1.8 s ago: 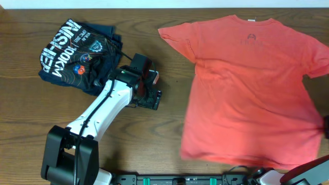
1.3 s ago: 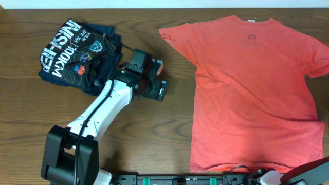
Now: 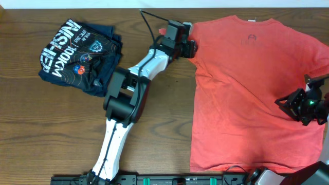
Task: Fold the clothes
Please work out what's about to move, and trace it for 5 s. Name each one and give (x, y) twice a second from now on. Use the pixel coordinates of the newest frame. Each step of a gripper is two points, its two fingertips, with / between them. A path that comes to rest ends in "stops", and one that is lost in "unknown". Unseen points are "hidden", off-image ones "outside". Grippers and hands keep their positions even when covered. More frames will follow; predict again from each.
coral red T-shirt: (253, 94) (250, 94) (230, 90) (211, 86) (211, 86) (212, 85) (224, 86) (236, 87) (224, 88) (211, 89) (224, 92)
robot's left gripper: (189, 45)/(198, 46) (177, 52)/(177, 53) (135, 62)/(135, 62) (130, 63)/(137, 64) (134, 56)/(148, 56) (144, 54)/(162, 56) (145, 58)/(163, 61) (156, 67)/(161, 69) (144, 81)/(145, 81) (127, 93)/(129, 92) (127, 71)/(143, 70)
robot's right gripper: (276, 101)/(279, 105) (275, 104)/(278, 108) (276, 111)/(279, 115) (286, 137)/(286, 137) (308, 118)/(308, 122) (283, 124)/(283, 124) (316, 129)/(316, 129) (322, 94)/(322, 98) (292, 88)/(294, 92) (275, 117)/(276, 119) (295, 123)/(295, 123)

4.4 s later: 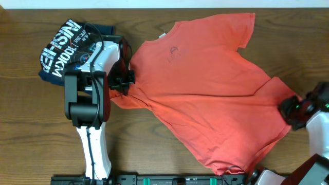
coral red T-shirt: (208, 89) (221, 91) (230, 92) (224, 93) (214, 94) (208, 92) (221, 89) (225, 89) (226, 89) (214, 89) (202, 88)
robot's left gripper: (127, 93)/(127, 93) (127, 75)/(143, 74) (145, 64)/(161, 68) (161, 73)/(162, 73) (137, 85)/(138, 85) (133, 88)/(141, 88) (134, 72)/(148, 72) (146, 65)/(162, 69) (161, 77)/(162, 77) (135, 79)/(135, 79) (125, 80)/(136, 80)
robot's right gripper: (279, 109)/(281, 112) (283, 119)/(283, 119) (325, 116)/(325, 117) (302, 93)/(303, 95) (292, 91)/(293, 94) (281, 107)/(281, 107) (302, 92)/(302, 92) (322, 77)/(323, 80) (313, 81)/(315, 86) (301, 94)/(304, 99) (276, 114)/(276, 114)

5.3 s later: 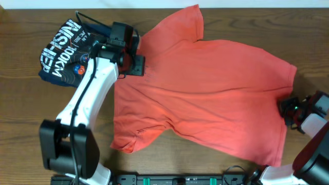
coral red T-shirt: (203, 87) (208, 85) (208, 85) (206, 85) (205, 84) (205, 84) (205, 84) (205, 84) (210, 86) stops
robot's left gripper: (129, 66)/(143, 67) (135, 67)/(150, 69) (145, 77)/(150, 78) (131, 93)/(132, 93) (127, 89)/(140, 89) (133, 81)/(148, 81) (134, 80)/(149, 82) (130, 77)/(148, 79) (129, 77)/(148, 80) (127, 84)/(145, 87) (140, 98)/(145, 99)
robot's right gripper: (279, 103)/(279, 103) (306, 81)/(307, 84) (308, 71)/(309, 75) (292, 68)/(295, 72) (278, 66)/(278, 66) (276, 57)/(276, 57) (289, 48)/(292, 53) (293, 107)/(293, 107) (289, 133)/(289, 133) (293, 115)/(294, 118) (290, 100)/(291, 103)

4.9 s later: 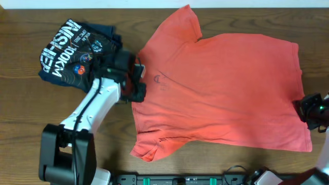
coral red T-shirt: (214, 87) (204, 85) (197, 84) (199, 84) (205, 84) stops
robot's left gripper: (138, 96)/(144, 96) (140, 91)/(141, 91) (119, 85)/(124, 83) (111, 86)/(126, 84) (116, 106)/(131, 104) (139, 126)/(153, 130) (145, 133)/(155, 137) (152, 138)/(152, 138) (154, 130)/(155, 130) (153, 131)/(153, 131) (151, 127)/(151, 127)
robot's right gripper: (293, 101)/(294, 104) (280, 99)/(282, 102) (274, 109)/(279, 115) (280, 112)/(280, 112) (281, 101)/(283, 107) (279, 104)/(283, 111) (279, 105)/(283, 112) (279, 105)/(283, 113) (290, 125)/(295, 136) (285, 144)/(289, 154) (289, 145)/(289, 145)

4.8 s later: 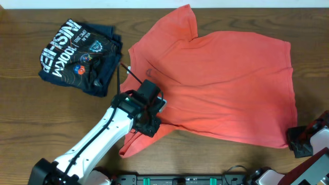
coral red T-shirt: (205, 84) (206, 84) (207, 84) (207, 79) (206, 74) stops
robot's left gripper: (152, 128)/(152, 128) (147, 127)/(148, 127) (145, 135)/(146, 135) (150, 114)/(151, 114) (152, 95)/(152, 96) (145, 83)/(145, 83) (148, 81)/(148, 82) (129, 84)/(148, 95) (123, 106)/(138, 106) (135, 110)/(141, 109) (131, 113)/(142, 111)
robot's right gripper: (291, 144)/(291, 144) (291, 141)/(291, 141) (301, 141)/(301, 141) (305, 122)/(305, 122) (295, 98)/(295, 98) (292, 90)/(292, 90) (296, 87)/(297, 95) (286, 85)/(289, 97) (273, 95)/(278, 107) stops

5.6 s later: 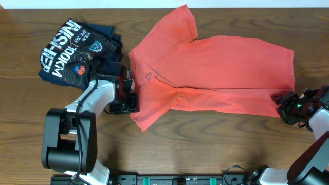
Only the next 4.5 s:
robot's left gripper: (129, 111)/(139, 110) (133, 114)/(139, 113) (135, 118)/(137, 117) (136, 111)/(136, 110) (136, 86)/(136, 86) (136, 58)/(137, 58) (138, 52)/(138, 52) (128, 57)/(143, 62) (115, 91)/(131, 93) (118, 98)/(123, 98)
robot's right gripper: (272, 97)/(277, 108) (272, 97)/(276, 108) (272, 97)/(277, 108) (273, 98)/(277, 109) (274, 96)/(278, 107) (275, 96)/(279, 107) (276, 97)/(280, 108) (276, 97)/(281, 108) (276, 101)/(282, 113) (279, 105)/(286, 118)

